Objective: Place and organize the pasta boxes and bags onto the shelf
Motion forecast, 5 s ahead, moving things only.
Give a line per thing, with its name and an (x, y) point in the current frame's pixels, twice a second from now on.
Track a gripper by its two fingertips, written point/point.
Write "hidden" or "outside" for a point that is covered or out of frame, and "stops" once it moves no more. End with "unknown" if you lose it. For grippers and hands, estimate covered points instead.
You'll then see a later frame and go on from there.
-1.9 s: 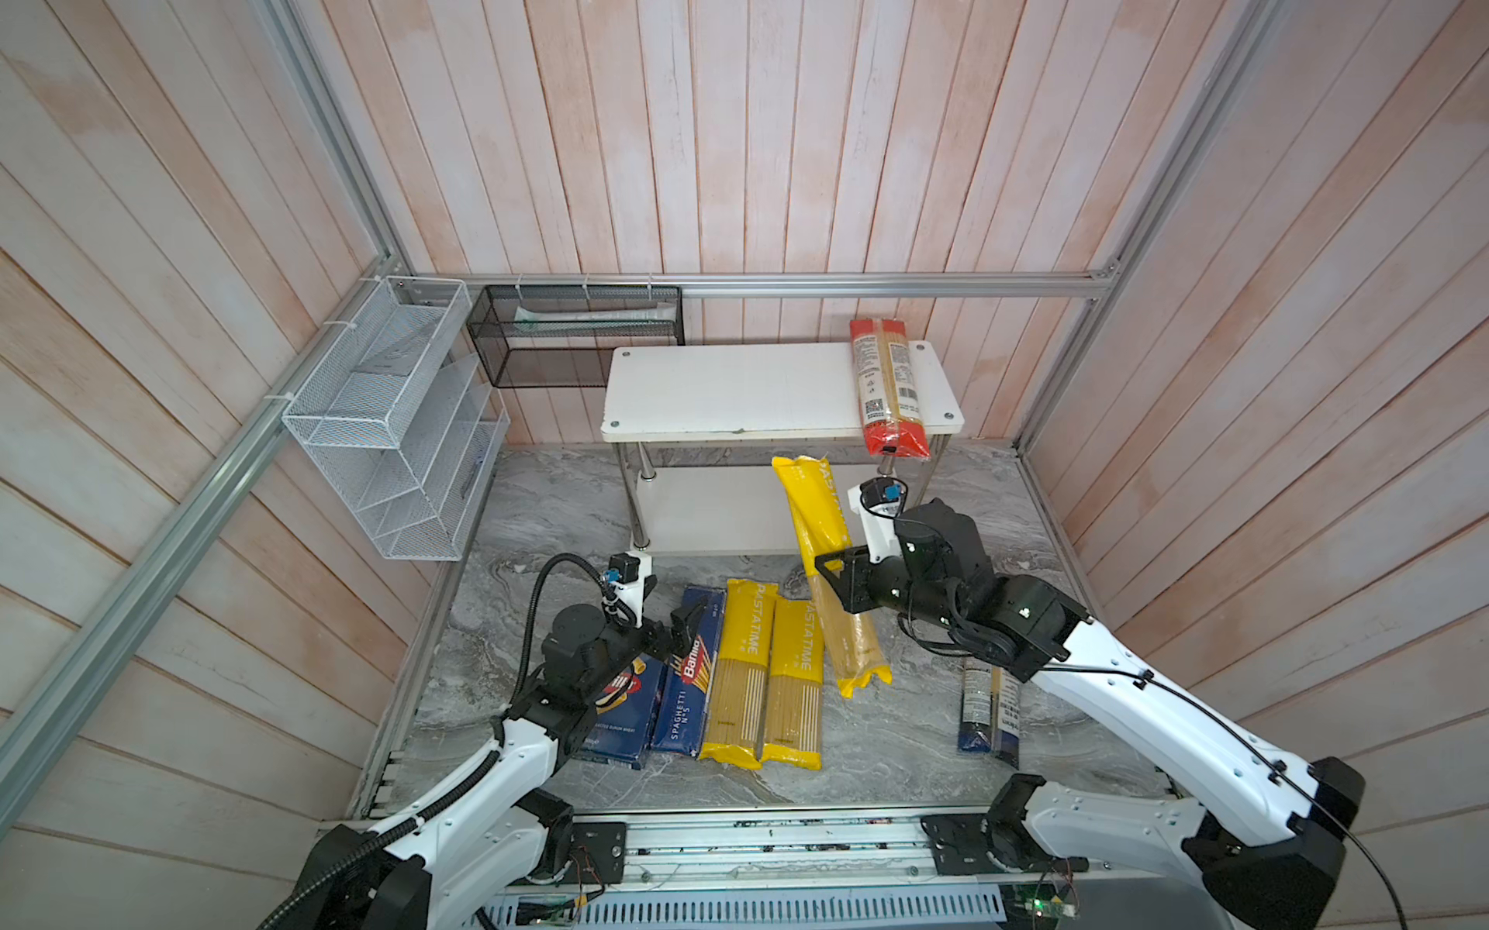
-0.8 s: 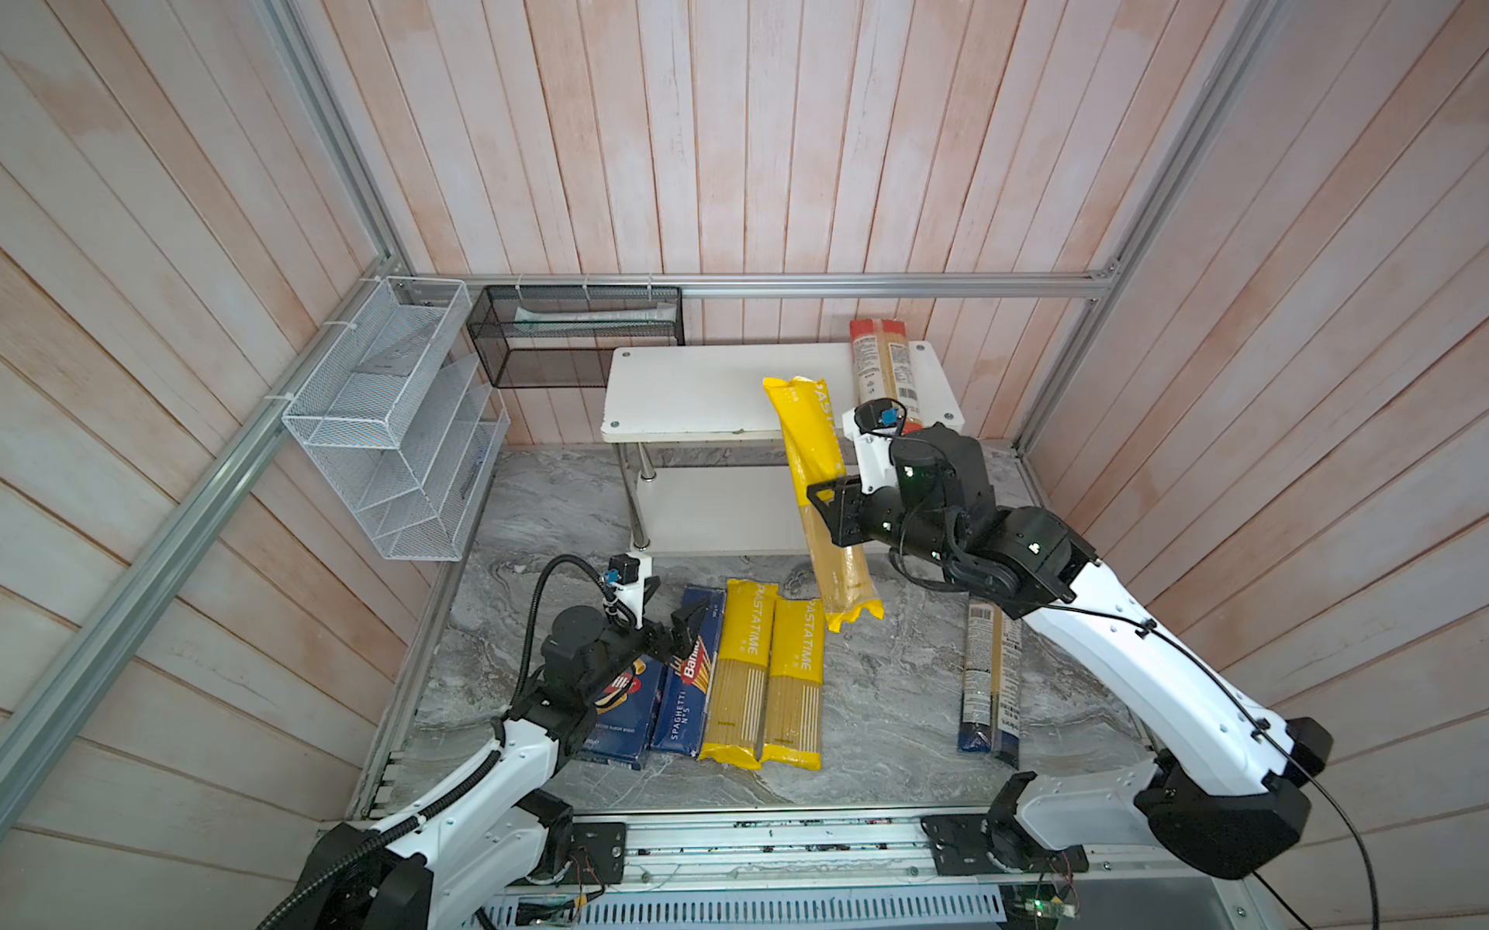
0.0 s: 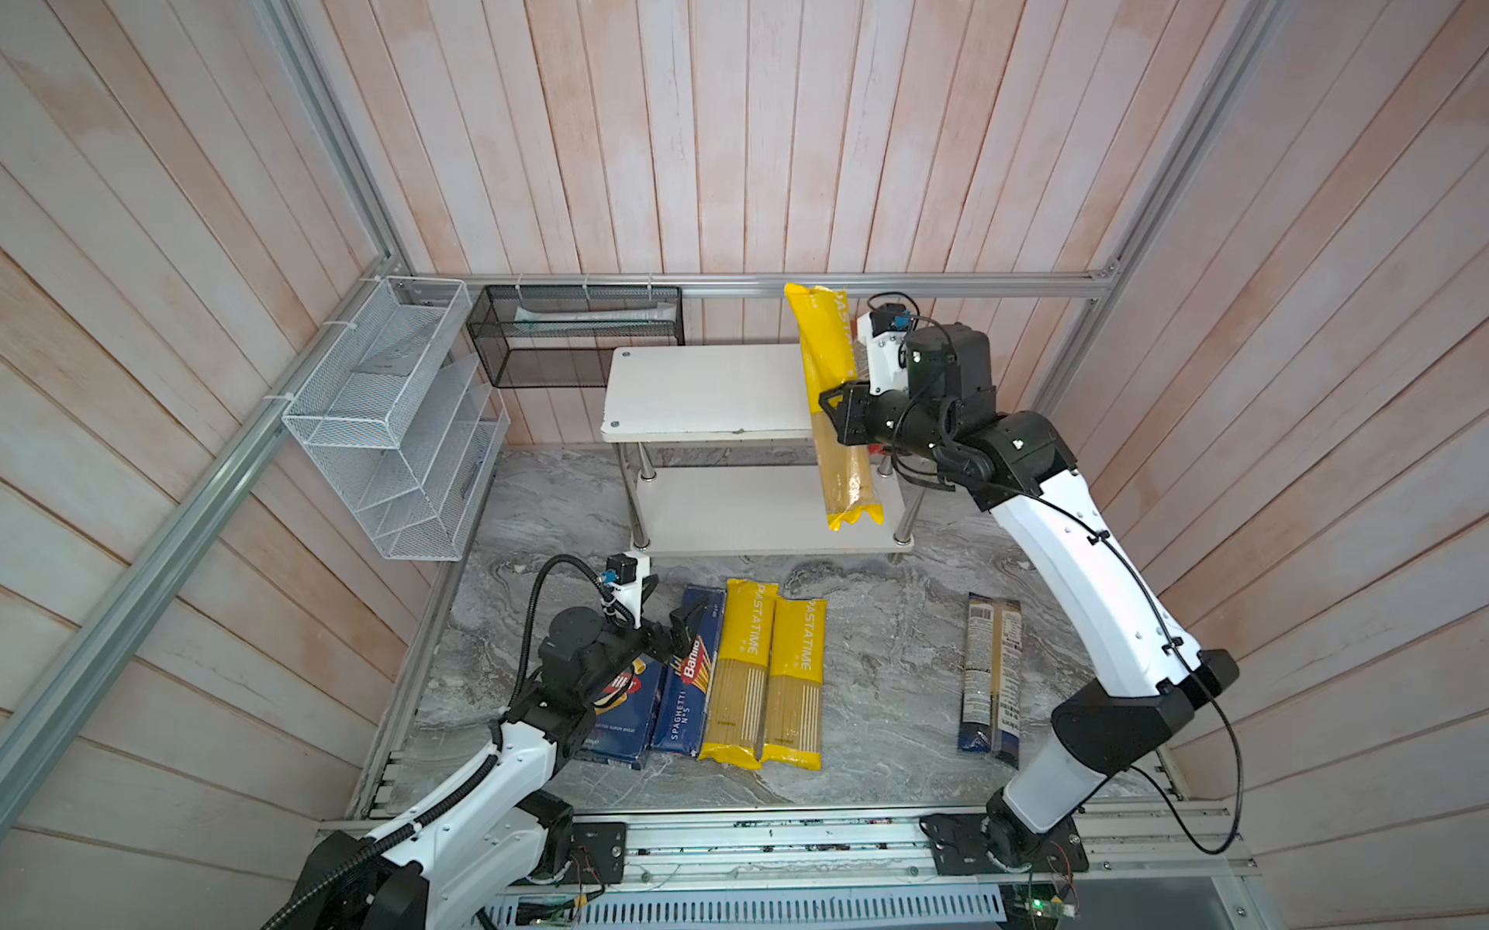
yellow spaghetti bag: (835, 407) (825, 392) (814, 377) (817, 364) (818, 360) (812, 384) stops
robot's right gripper: (818, 398)/(830, 398) (807, 380)/(818, 380) (801, 368)/(812, 368) (804, 354)/(814, 355) (808, 352)/(818, 354) (809, 336)/(829, 341) (802, 330)/(824, 333) (804, 393)/(828, 388) (803, 467)/(825, 459) (786, 482)/(809, 474) (773, 478)/(796, 470)

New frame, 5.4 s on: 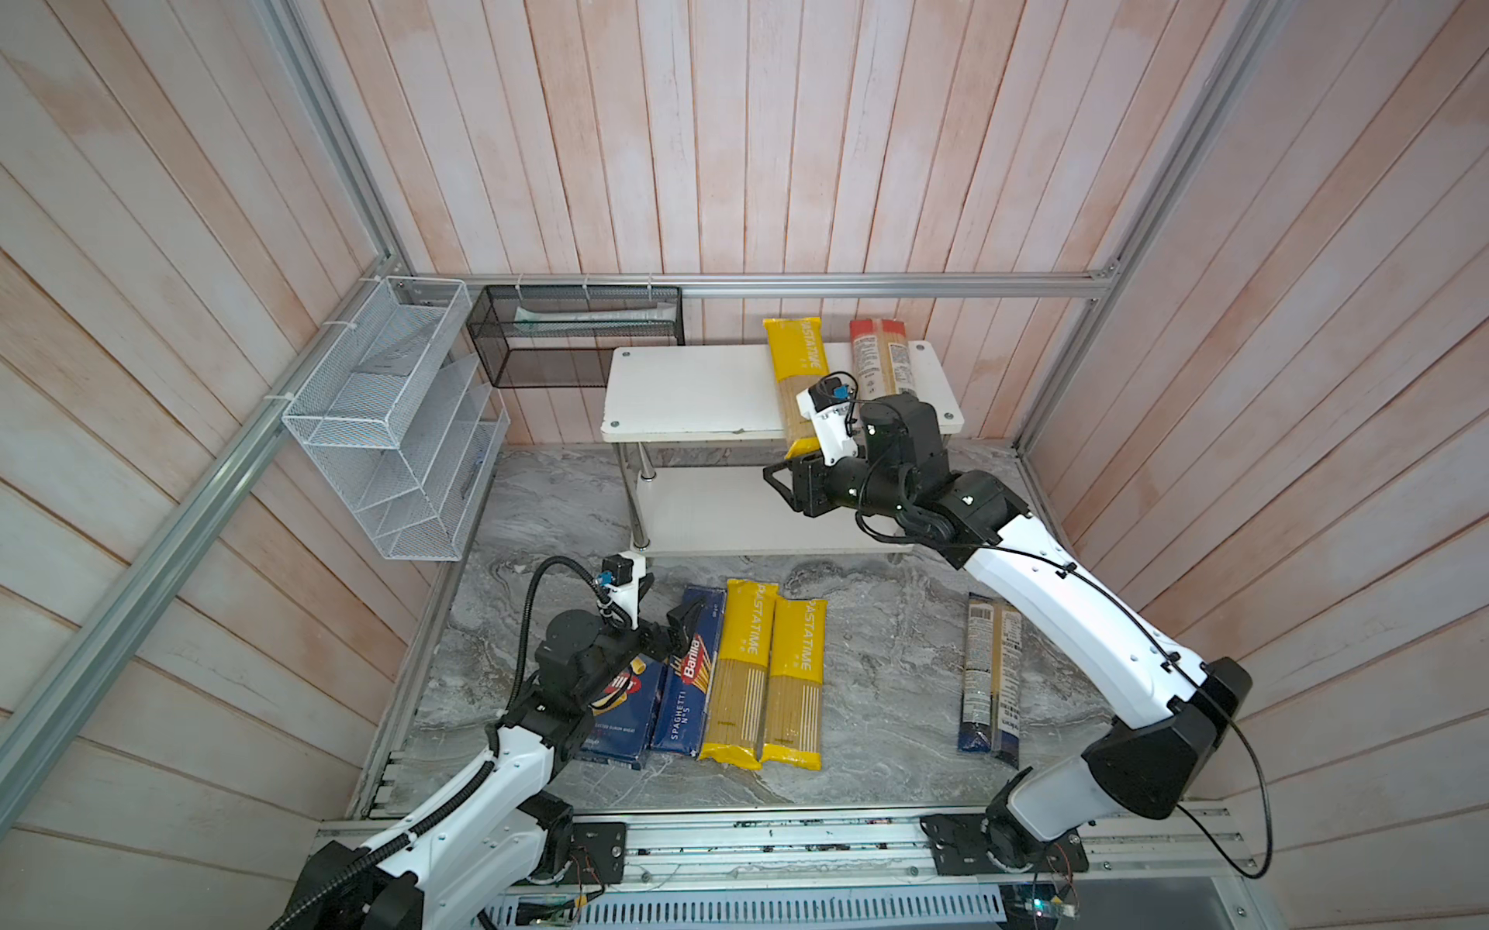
robot's right gripper: (763, 473)/(787, 465) (747, 487)/(770, 476) (783, 539)/(809, 527) (832, 612)/(873, 609) (886, 606)/(934, 616) (929, 621)/(980, 642) (950, 621)/(1003, 651) (983, 628)/(1035, 666) (985, 639)/(1034, 682) (984, 643)/(1032, 686) (963, 642)/(1011, 680)

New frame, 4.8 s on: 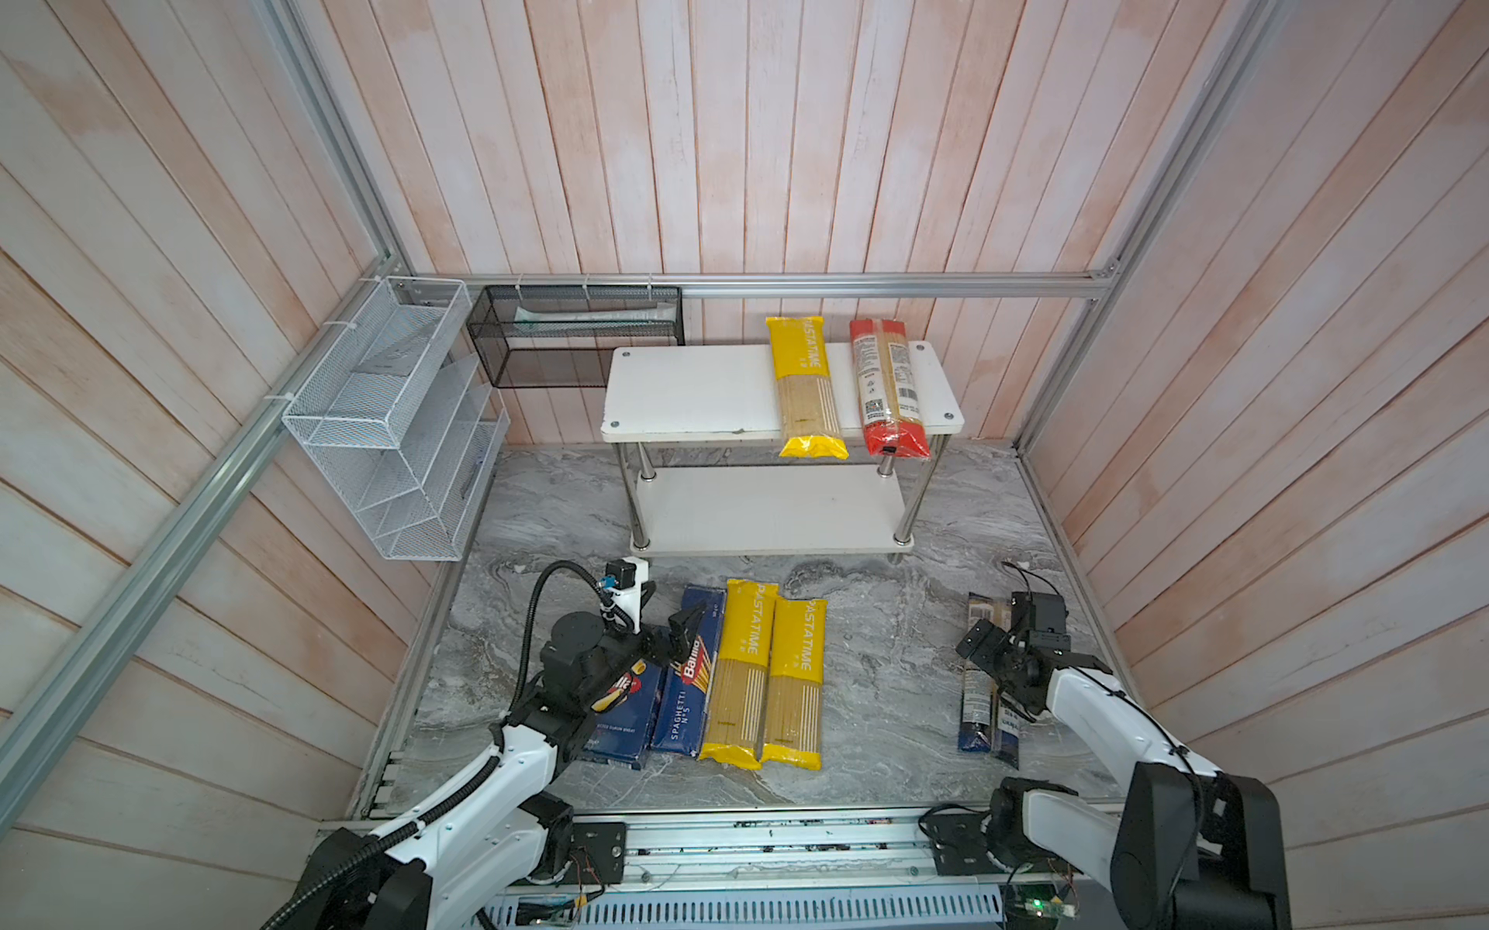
blue and clear spaghetti bag: (991, 677) (975, 670) (972, 670) (957, 672) (941, 674) (925, 677) (908, 680) stops
robot's right gripper: (970, 644)/(1019, 683) (953, 637)/(999, 674) (964, 628)/(1013, 664) (954, 626)/(1003, 657) (917, 632)/(966, 657) (897, 646)/(948, 668) (876, 659)/(930, 674) stops

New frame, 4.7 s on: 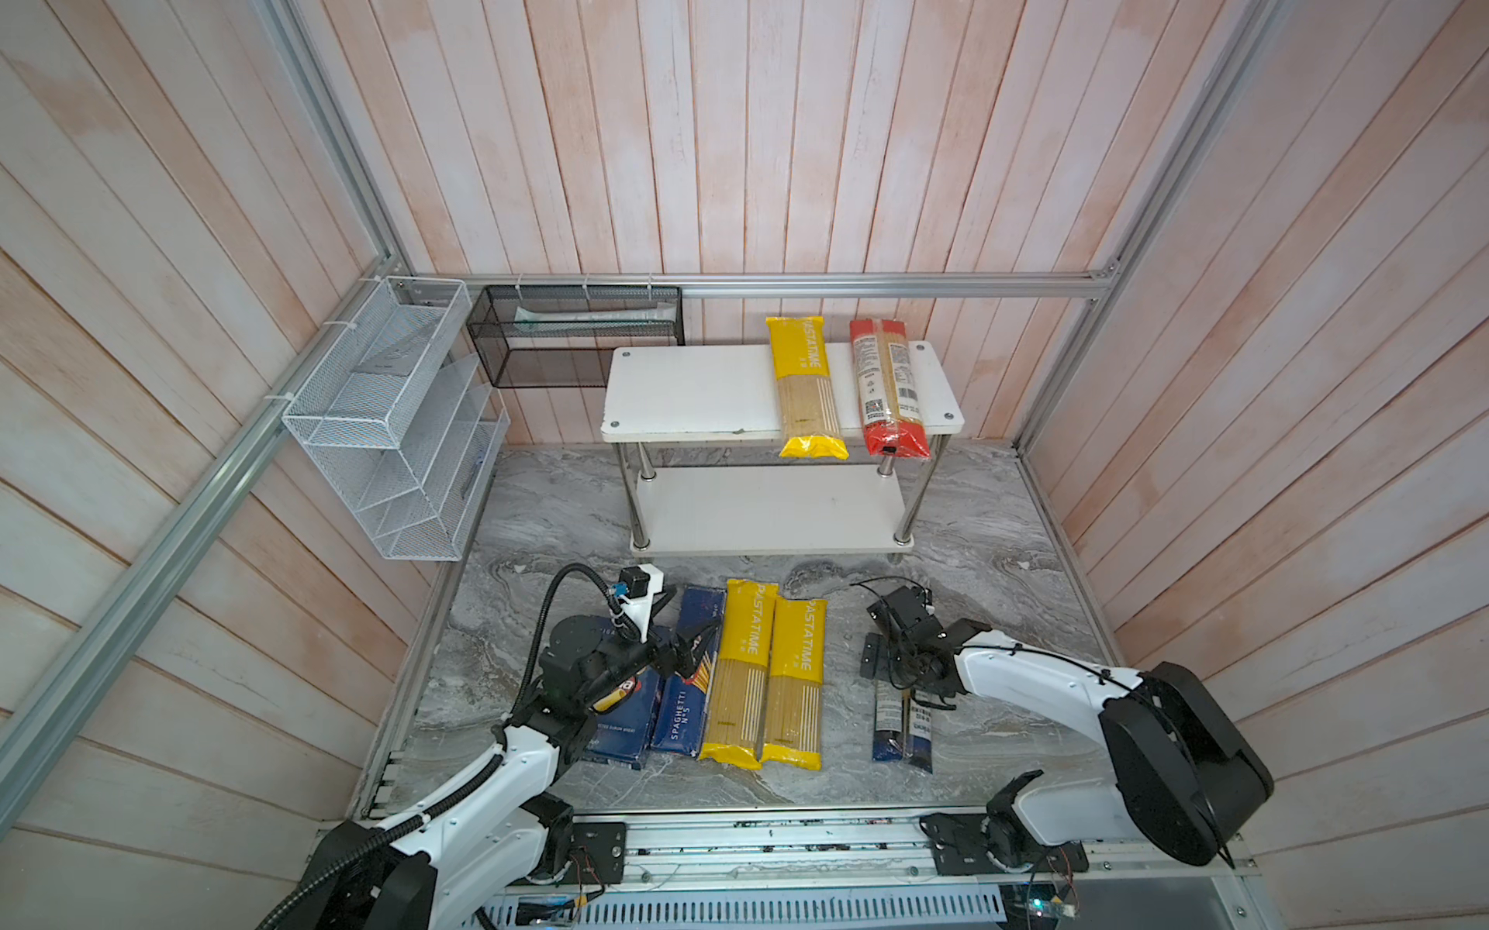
blue and clear spaghetti bag: (903, 681) (903, 684) (903, 685) (903, 689) (903, 692) (900, 682) (869, 655) (830, 630) (793, 602) (767, 564) (742, 513)
robot's right gripper: (873, 663)/(928, 675) (878, 669)/(925, 679) (881, 672)/(919, 681) (886, 675)/(913, 682) (893, 682)/(909, 687) (892, 674)/(904, 677) (863, 630)/(875, 632) (815, 617)/(826, 616) (783, 590)/(794, 587) (752, 551)/(764, 548) (732, 509)/(744, 506)

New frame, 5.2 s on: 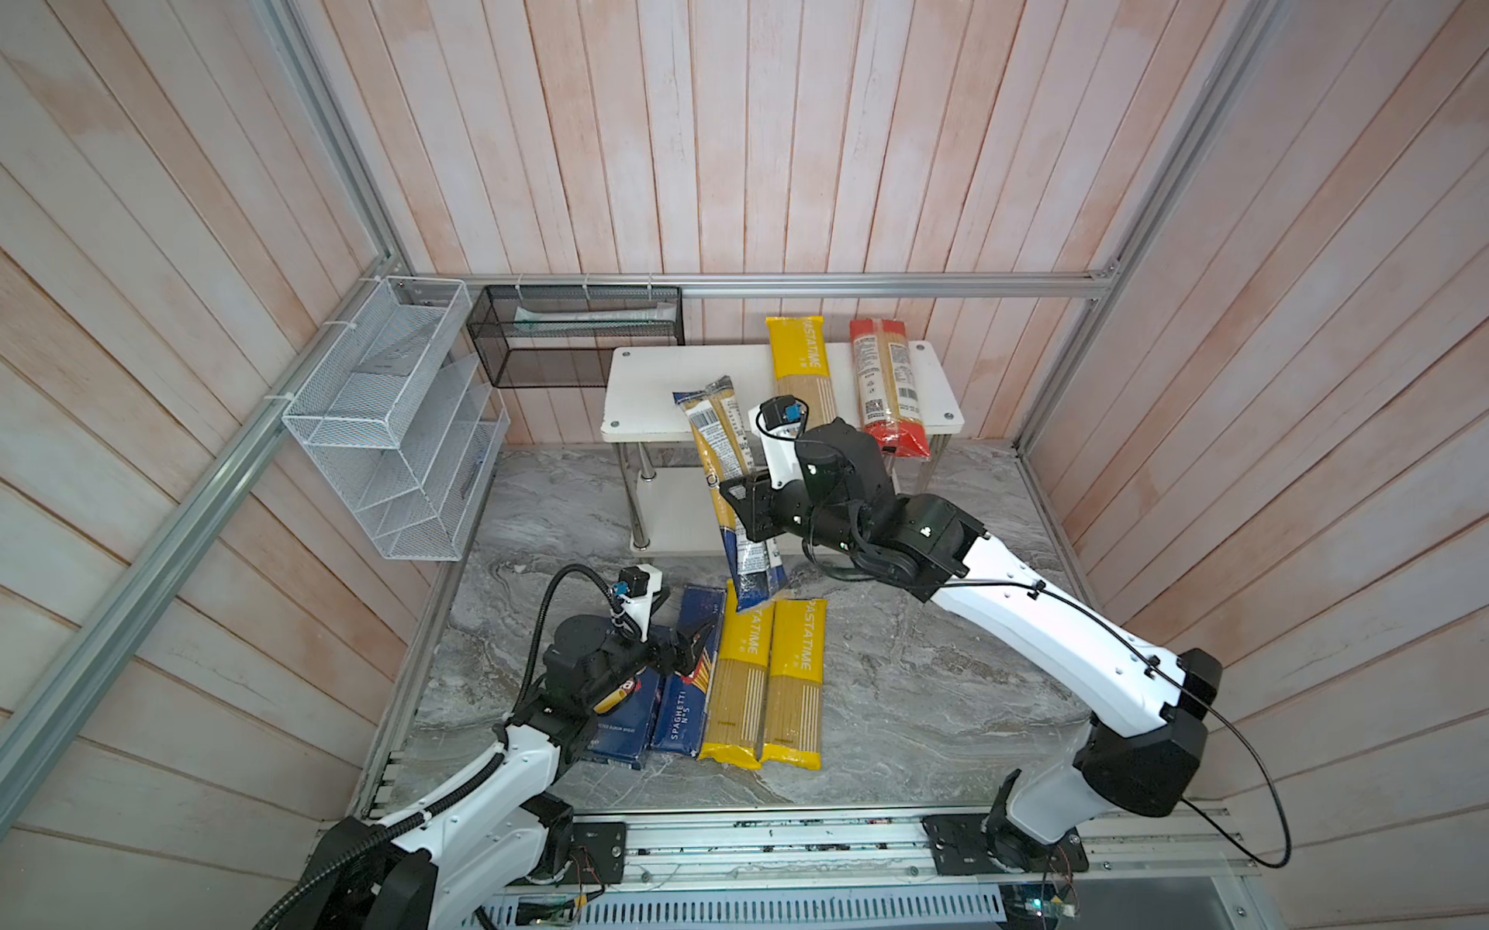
blue and clear spaghetti bag: (733, 493) (728, 428) (735, 410) (739, 388) (742, 370) (740, 362) (736, 386) stops
robot's right gripper: (721, 486)/(734, 483) (712, 419)/(725, 417) (725, 403)/(738, 402) (724, 381)/(735, 381) (731, 363)/(741, 365) (730, 355)/(740, 358) (733, 348)/(753, 354) (730, 343)/(754, 346) (756, 448)/(781, 439) (745, 497)/(769, 487) (725, 486)/(749, 476)

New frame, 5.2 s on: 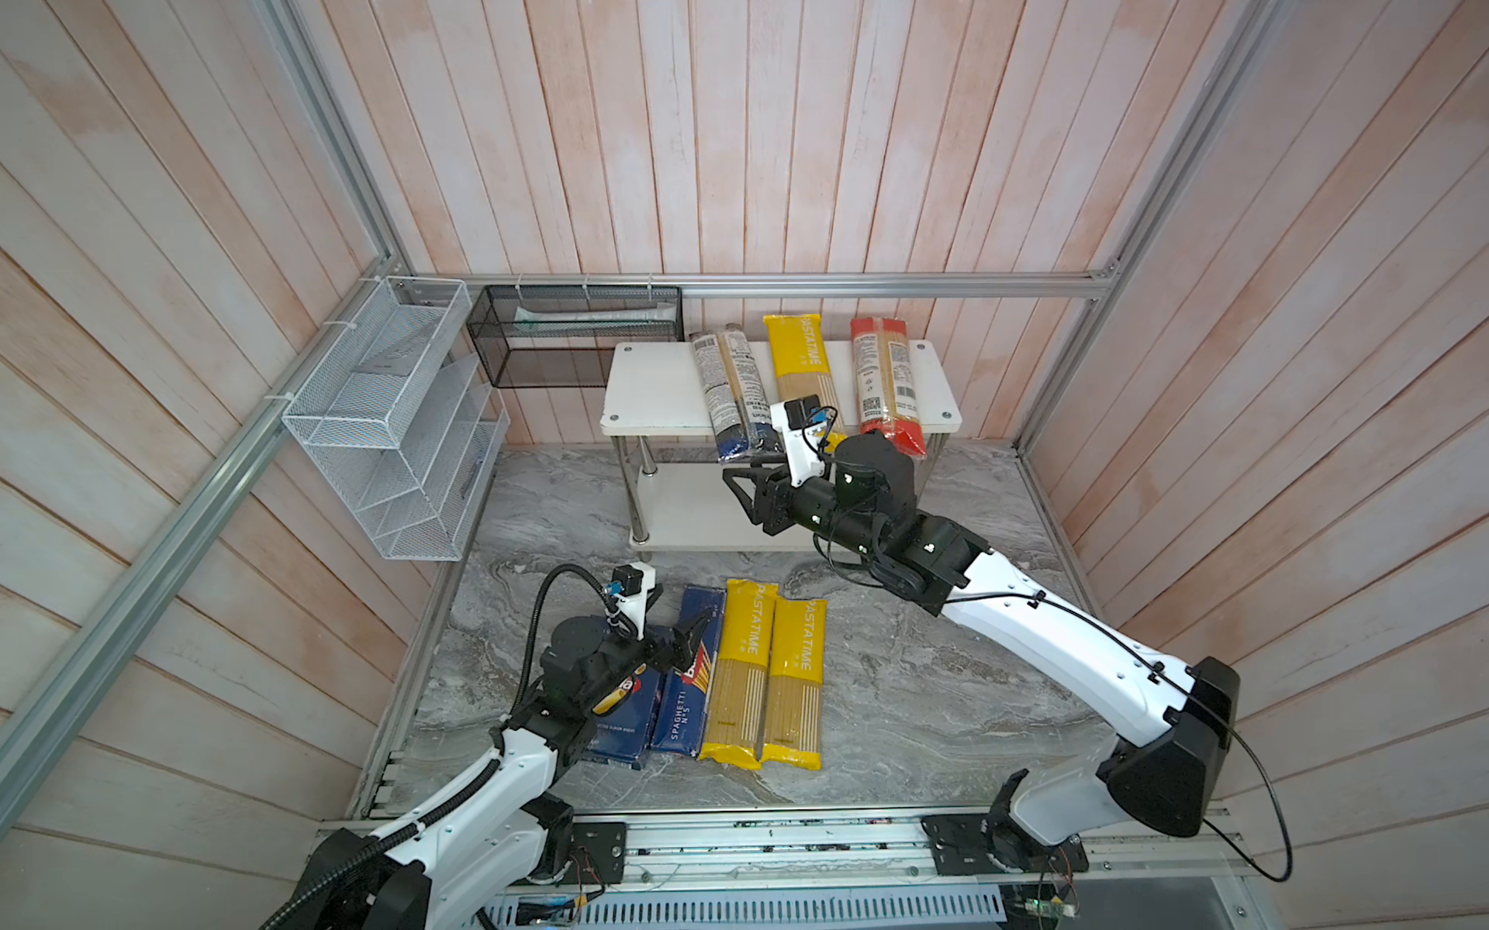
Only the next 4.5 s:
robot's right gripper: (723, 474)/(747, 464) (709, 470)/(734, 459) (690, 467)/(714, 456) (690, 486)/(715, 473) (733, 570)/(760, 555) (761, 629)/(790, 621) (783, 640)/(818, 637) (786, 658)/(826, 657) (783, 685)/(829, 684) (774, 684)/(820, 683)

